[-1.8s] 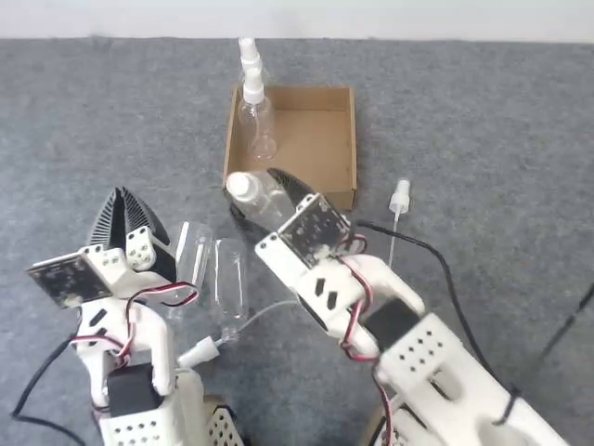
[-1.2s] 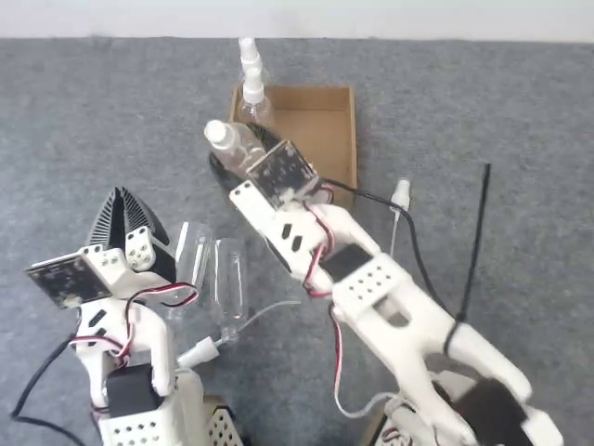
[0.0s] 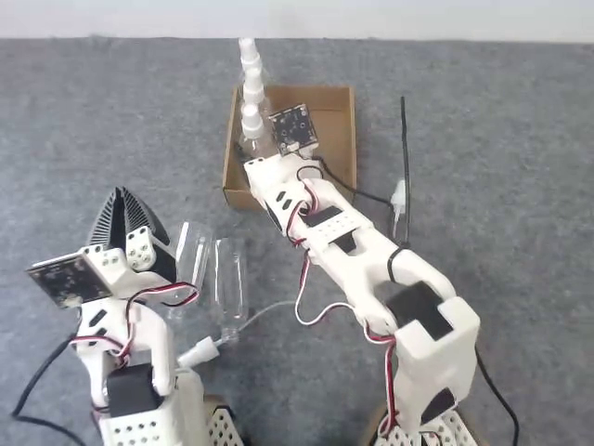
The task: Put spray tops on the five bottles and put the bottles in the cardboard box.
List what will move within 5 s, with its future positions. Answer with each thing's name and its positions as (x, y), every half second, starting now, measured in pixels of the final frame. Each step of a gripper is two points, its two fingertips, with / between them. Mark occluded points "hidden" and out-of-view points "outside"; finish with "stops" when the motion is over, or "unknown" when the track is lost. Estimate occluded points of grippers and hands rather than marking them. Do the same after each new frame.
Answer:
left gripper: (116, 188)/(123, 187) (116, 188)/(123, 187) (116, 188)/(123, 187) (116, 188)/(123, 187) (116, 188)/(123, 187) (103, 191)/(110, 190) (102, 190)/(109, 190) (87, 195)/(94, 194) (64, 205)/(91, 185) stops
right gripper: (236, 144)/(274, 128) (237, 142)/(277, 132) (230, 148)/(271, 135) (229, 155)/(271, 138) (235, 156)/(280, 139) (244, 160)/(294, 142) (257, 166)/(308, 148) (278, 219)/(324, 191) (223, 265)/(265, 236) (200, 253)/(244, 223) (197, 278)/(240, 254)

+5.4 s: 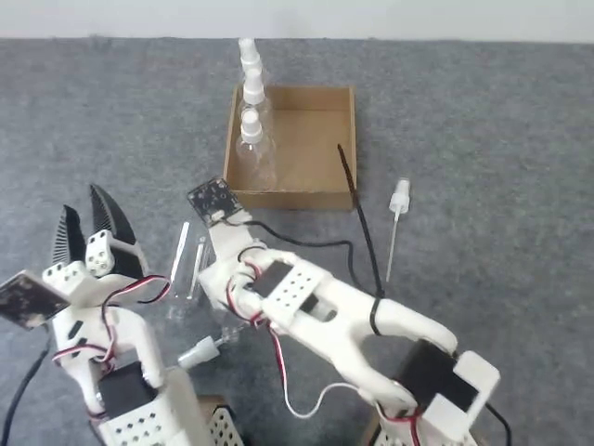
clear plastic bottle: (229, 286) (242, 286) (259, 283) (265, 285) (289, 283) (312, 281) (345, 269) (371, 257) (376, 257) (381, 257) (374, 308)
right gripper: (210, 288)/(251, 266) (225, 296)/(261, 277) (241, 292)/(276, 277) (247, 293)/(282, 279) (273, 288)/(307, 277) (299, 283)/(332, 275) (337, 266)/(366, 269) (366, 251)/(390, 265) (368, 252)/(391, 269) (369, 254)/(392, 272) (372, 267)/(412, 269)

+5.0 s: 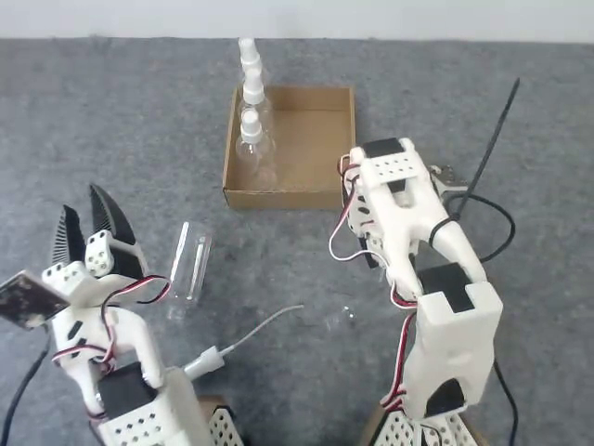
right gripper: (372, 267)/(412, 269) (370, 260)/(416, 263) (368, 246)/(421, 260) (368, 252)/(424, 249) (368, 266)/(418, 242) (383, 294)/(405, 253) (376, 332)/(380, 287) (372, 334)/(367, 289) (370, 331)/(363, 293) stops

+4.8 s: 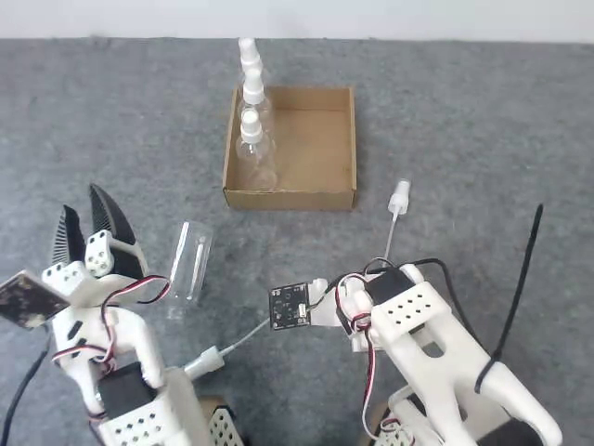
clear plastic bottle: hidden hidden hidden hidden (291, 251) (305, 248) (335, 240) (388, 214) (427, 200) (451, 196) (459, 195)
left gripper: (63, 205)/(90, 183) (63, 205)/(90, 183) (62, 205)/(89, 184) (70, 203)/(97, 182) (79, 199)/(107, 179) (106, 198)/(136, 182) (136, 199)/(169, 189) (141, 205)/(176, 198) (176, 210)/(213, 210) (233, 223)/(266, 232) (260, 258)/(289, 276)
right gripper: (368, 328)/(362, 294) (368, 327)/(363, 293) (350, 308)/(359, 273) (319, 291)/(338, 256) (285, 276)/(312, 240) (280, 262)/(314, 228) (301, 242)/(344, 214) (354, 204)/(403, 189) (395, 180)/(448, 180) (422, 173)/(476, 183) (432, 169)/(487, 184)

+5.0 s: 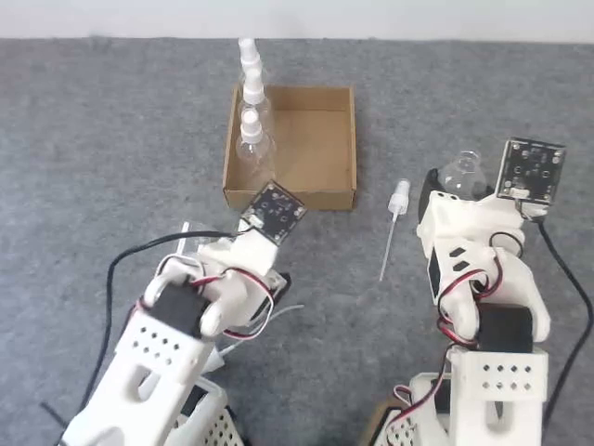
clear plastic bottle: (189, 269) (189, 269) (189, 269) (189, 269) (189, 269) (189, 269) hidden hidden (139, 264) (118, 262) hidden
white spray top with tube: (233, 345) (233, 345) (233, 345) (233, 345) (249, 314) (265, 282) (246, 262) (199, 254) (148, 249) (132, 266) (130, 267)
left gripper: (260, 258)/(289, 276) (255, 276)/(278, 291) (249, 294)/(267, 306) (244, 311)/(256, 321) (260, 293)/(266, 298) (271, 264)/(277, 268) (242, 245)/(249, 247) (187, 240)/(194, 239) (132, 239)/(138, 234) (110, 252)/(117, 246) (91, 251)/(132, 232)

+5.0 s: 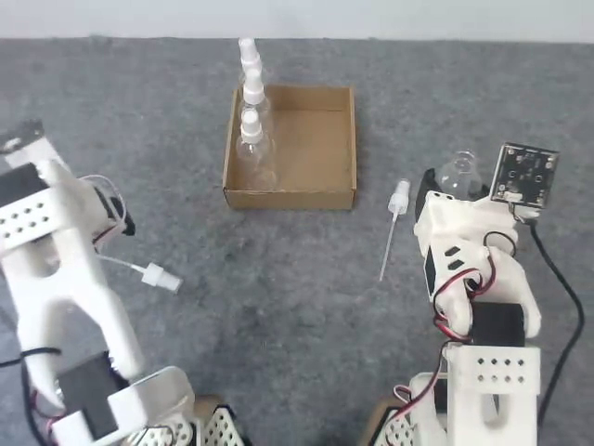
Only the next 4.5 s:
clear plastic bottle: (456, 195) (456, 195) (454, 195) (447, 196) (440, 195) stops
white spray top with tube: (130, 267) (130, 267) (130, 267) (130, 267) (130, 267) (131, 267) (134, 263) (141, 252) (151, 236) (161, 237)
left gripper: (91, 251)/(132, 232) (91, 245)/(123, 252) (93, 240)/(114, 269) (106, 241)/(116, 278) (131, 253)/(138, 289) (144, 265)/(148, 291) (150, 264)/(153, 275) (157, 250)/(161, 261) (165, 230)/(172, 244) (174, 226)/(184, 236)
right gripper: (430, 169)/(484, 184) (430, 169)/(484, 184) (428, 169)/(482, 184) (421, 170)/(474, 183) (413, 169)/(466, 180) stops

